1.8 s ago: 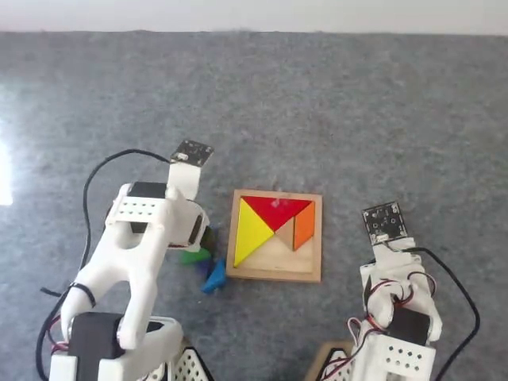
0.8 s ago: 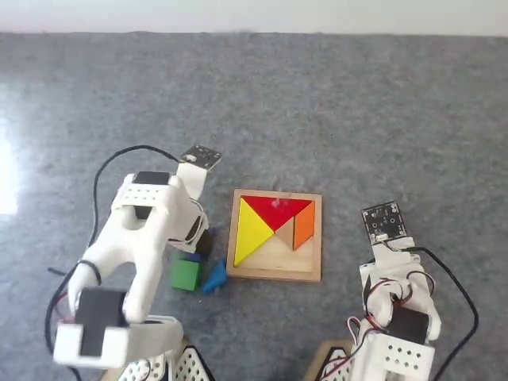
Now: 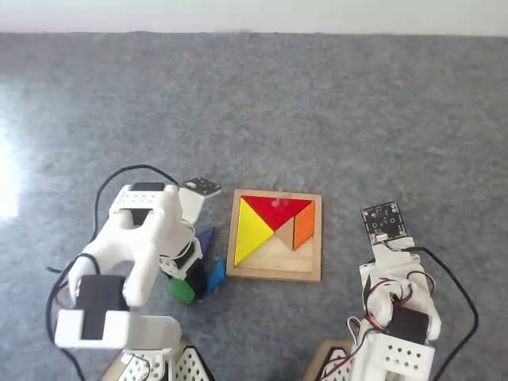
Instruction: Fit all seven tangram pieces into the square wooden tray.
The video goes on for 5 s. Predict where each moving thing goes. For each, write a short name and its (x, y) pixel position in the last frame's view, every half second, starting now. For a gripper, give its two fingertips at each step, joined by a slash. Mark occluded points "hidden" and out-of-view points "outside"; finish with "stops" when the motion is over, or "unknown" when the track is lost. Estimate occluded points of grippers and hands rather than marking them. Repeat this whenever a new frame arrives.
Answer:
green square piece: (184, 288) (181, 287) (180, 272) (178, 257) (177, 242) (175, 228) (174, 217) hidden hidden hidden hidden
purple triangle piece: (202, 243) (202, 242) (205, 236) (207, 230) (209, 225) (209, 225) (209, 225) hidden hidden (209, 225) (209, 225)
left gripper: (171, 276)/(199, 296) (171, 275)/(197, 292) (170, 261)/(194, 279) (168, 247)/(191, 265) (167, 233)/(187, 252) (165, 219)/(184, 237) (168, 210)/(186, 228) (191, 223)/(210, 240) (234, 240)/(251, 260) (269, 248)/(284, 269) (270, 248)/(288, 269)

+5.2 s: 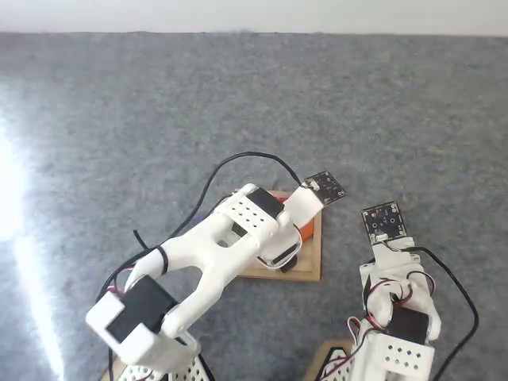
small blue triangle piece: hidden (216, 275) (216, 275) (209, 281) (201, 280) hidden hidden hidden (191, 234) (195, 233) hidden
left gripper: (270, 249)/(287, 270) (264, 237)/(283, 259) (254, 224)/(274, 242) (199, 257)/(222, 276) (197, 268)/(214, 288) (198, 281)/(211, 302) (202, 281)/(214, 302) (196, 258)/(208, 275) (184, 219)/(197, 234) (184, 231)/(196, 246) (182, 232)/(195, 248)

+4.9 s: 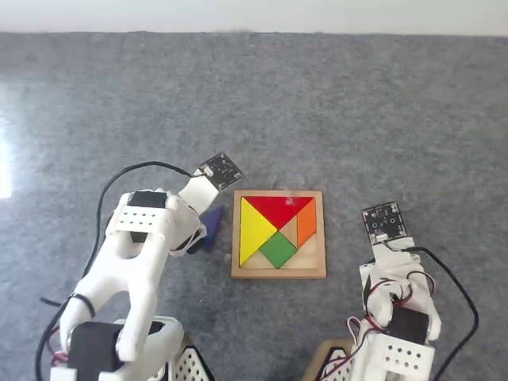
small blue triangle piece: hidden hidden (201, 203) (201, 203) (202, 203) (203, 203) hidden (183, 205) (183, 205) (185, 206) (187, 209)
left gripper: (183, 234)/(196, 251) (178, 222)/(192, 238) (173, 210)/(188, 226) (175, 204)/(190, 221) (183, 203)/(196, 221) (190, 201)/(201, 220) (189, 198)/(199, 215) (187, 189)/(200, 205) (174, 188)/(186, 204) (171, 194)/(178, 215) (179, 201)/(183, 227)

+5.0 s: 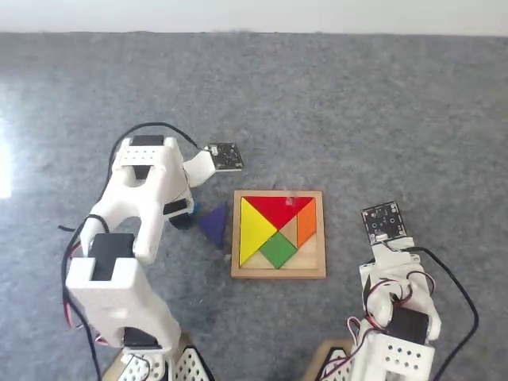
small blue triangle piece: (187, 209) (206, 187) (230, 158) (227, 161) (225, 165) (223, 167) (225, 167) (227, 167) stops
left gripper: (179, 201)/(183, 227) (179, 206)/(182, 220) (179, 172)/(191, 187) (188, 169)/(203, 175) (196, 165)/(214, 164) (204, 161)/(224, 154) (208, 159)/(228, 155) (211, 156)/(232, 157) (214, 157)/(235, 160) (216, 160)/(237, 164) (218, 163)/(239, 168)

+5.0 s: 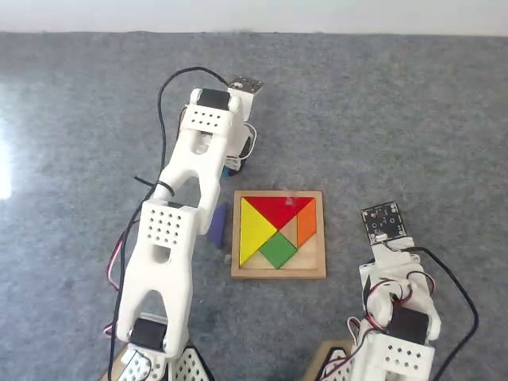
small blue triangle piece: (229, 166) hidden hidden hidden hidden hidden hidden (266, 252) (266, 252) (266, 255) (264, 259)
left gripper: (218, 163)/(239, 168) (237, 185)/(254, 194) (226, 246)/(242, 261) (228, 242)/(245, 256) (237, 245)/(254, 259) (243, 237)/(260, 251) (239, 231)/(257, 247) (238, 227)/(257, 244) (245, 229)/(263, 244) (249, 236)/(266, 250) (252, 242)/(267, 255)

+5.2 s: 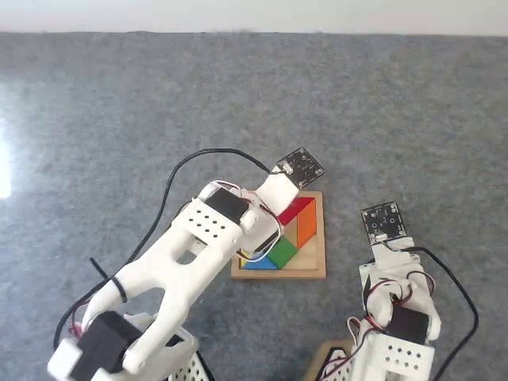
purple triangle piece: hidden hidden hidden hidden (215, 230) (212, 232) (202, 239) (198, 242) (193, 243) (187, 246) (187, 248)
left gripper: (251, 240)/(265, 253) (243, 252)/(258, 265) (230, 253)/(247, 265) (217, 242)/(239, 252) (204, 231)/(231, 240) (197, 225)/(225, 232) (190, 213)/(215, 219) (180, 225)/(206, 230) (175, 237)/(202, 242) stops

